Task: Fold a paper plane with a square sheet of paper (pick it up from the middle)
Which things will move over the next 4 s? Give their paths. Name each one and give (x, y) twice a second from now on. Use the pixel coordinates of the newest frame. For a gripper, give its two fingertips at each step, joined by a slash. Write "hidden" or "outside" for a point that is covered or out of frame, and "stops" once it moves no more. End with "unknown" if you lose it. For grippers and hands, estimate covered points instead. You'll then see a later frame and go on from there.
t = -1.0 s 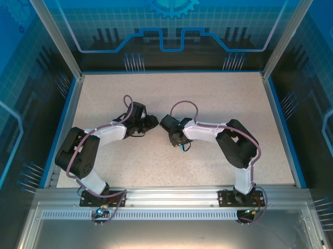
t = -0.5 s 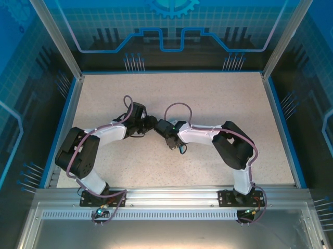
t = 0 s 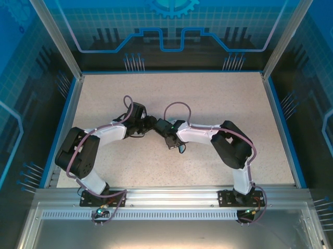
light blue paper plane: (176, 134) (181, 110) (177, 109) stops
robot's left gripper: (151, 126)/(156, 124) (144, 127)/(152, 123) (131, 127)/(144, 119) (130, 127)/(143, 120) (127, 129)/(142, 121) (113, 115)/(130, 108) (99, 124)/(117, 118) (104, 120)/(122, 118) (108, 119)/(125, 118)
robot's right gripper: (178, 141)/(178, 140) (181, 117)/(181, 117) (178, 117)/(180, 116) (176, 117)/(180, 117) (172, 110)/(183, 109) (196, 93)/(216, 94) (233, 121)/(252, 126) (222, 118)/(241, 118) (215, 117)/(233, 115)

